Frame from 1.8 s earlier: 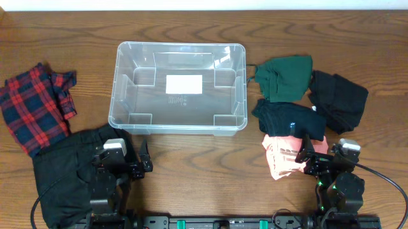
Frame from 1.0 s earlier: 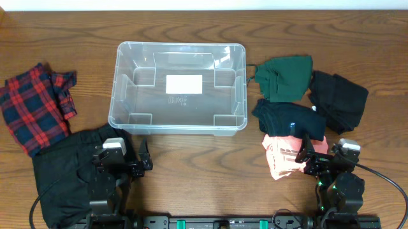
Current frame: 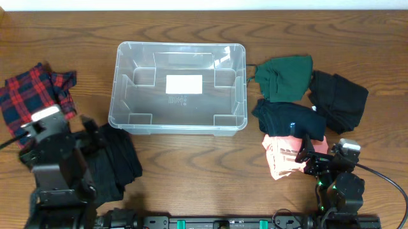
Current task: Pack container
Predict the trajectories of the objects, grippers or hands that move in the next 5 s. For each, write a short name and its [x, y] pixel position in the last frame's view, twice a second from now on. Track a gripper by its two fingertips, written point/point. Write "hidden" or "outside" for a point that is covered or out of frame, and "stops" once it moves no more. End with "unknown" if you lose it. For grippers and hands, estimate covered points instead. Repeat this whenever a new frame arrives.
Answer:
clear plastic bin: [178, 88] [178, 88] [178, 88] [178, 88] [178, 88] [178, 88] [178, 88] [184, 86] [192, 83] stops
large black folded pants: [85, 172] [85, 172] [85, 172] [85, 172] [85, 172] [86, 171] [87, 168] [84, 163] [77, 155] [37, 83] [144, 48]
robot's left gripper: [37, 137]/[80, 118] [7, 207]/[35, 166] outside/[10, 158] [24, 211]/[30, 175] [36, 203]/[42, 172] [28, 197]/[40, 171] [45, 184]/[52, 165] [63, 165]/[63, 164] [57, 150]/[57, 150] [33, 73]/[33, 73] [143, 10]/[144, 10]

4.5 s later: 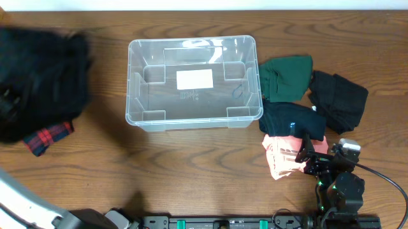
large black folded pants: [37, 83] [144, 48] [206, 46] [222, 34] [230, 71] [212, 79] [194, 86] stops
robot's left gripper: [33, 73]/[33, 73] [143, 10]/[144, 10] [186, 25]/[187, 25] [212, 7]/[213, 6] [203, 51]/[204, 50] [175, 72]/[176, 71] [154, 79]/[169, 67] [129, 59]/[141, 50] [46, 108]/[53, 90] [12, 146]/[19, 123] [1, 162]/[10, 140]

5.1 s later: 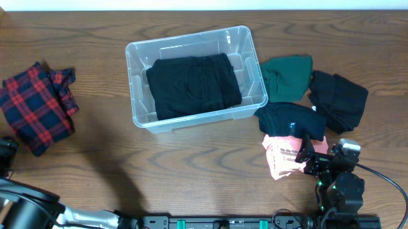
red plaid shirt: [38, 107] [38, 106] [43, 96] [48, 89] [61, 63] [196, 33] [232, 45] [208, 65] [173, 80] stops
robot's left gripper: [3, 159]/[12, 137] [23, 138]/[31, 121] [38, 117]/[40, 114] [35, 102]/[35, 102] [51, 38]/[51, 38] [184, 16]/[184, 16] [222, 42]/[222, 42] [189, 78]/[189, 78] [157, 90]/[157, 89] [134, 89]/[144, 83] [143, 73]/[145, 72]

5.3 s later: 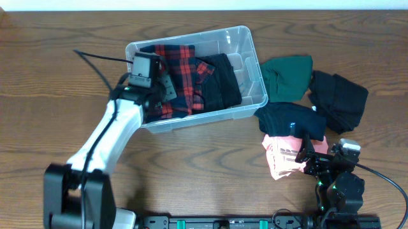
clear plastic bin: [196, 79] [198, 76] [177, 85] [169, 87] stops
large black folded pants: [194, 86] [196, 83] [176, 92] [171, 94] stops
red plaid shirt: [171, 81] [174, 79] [156, 88] [149, 89] stops
robot's left gripper: [168, 87]/[168, 87] [171, 91]/[172, 91] [141, 101]/[153, 100] [131, 78]/[150, 78] [96, 89]/[119, 85] [61, 108]/[84, 97] [47, 117]/[81, 98] stops
robot's right gripper: [306, 135]/[338, 142] [306, 135]/[338, 142] [306, 135]/[338, 142] [306, 135]/[338, 142] [306, 135]/[338, 142] [306, 135]/[338, 142] [306, 135]/[338, 142] [306, 133]/[338, 140] [299, 133]/[327, 138] [284, 126]/[310, 125] [282, 81]/[311, 81]

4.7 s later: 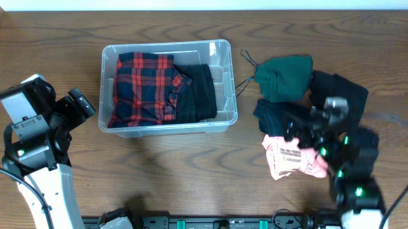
small black folded garment: [339, 101] [339, 101] [339, 101] [339, 101] [337, 100] [331, 98] [311, 62] [241, 51] [200, 76] [203, 87] [206, 87]
navy folded garment: [290, 120] [290, 120] [290, 120] [290, 120] [289, 120] [284, 122] stops
robot's right gripper: [282, 111]/[310, 110] [300, 61]/[330, 64] [360, 84]/[379, 102] [348, 103]/[360, 121] [345, 105]/[351, 112] [344, 106]/[345, 106] [338, 62]/[338, 62] [240, 46]/[240, 46] [207, 81]/[208, 81] [205, 78]/[219, 79] [307, 45]/[330, 55]

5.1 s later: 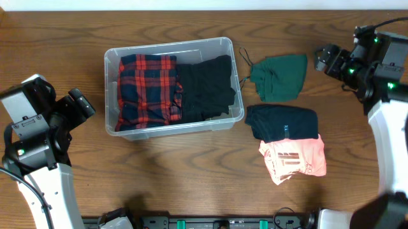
green folded garment: [279, 78] [279, 78] [274, 62] [269, 46] [246, 46] [208, 80] [197, 92] [199, 91] stops
robot's right gripper: [314, 52]/[337, 63] [299, 72]/[315, 82] [282, 79]/[287, 81] [286, 50]/[287, 50] [241, 46]/[241, 46] [201, 88]/[202, 88] [212, 84]/[226, 81] [283, 50]/[295, 50] [208, 67]/[208, 67] [202, 80]/[202, 80] [213, 61]/[237, 52]

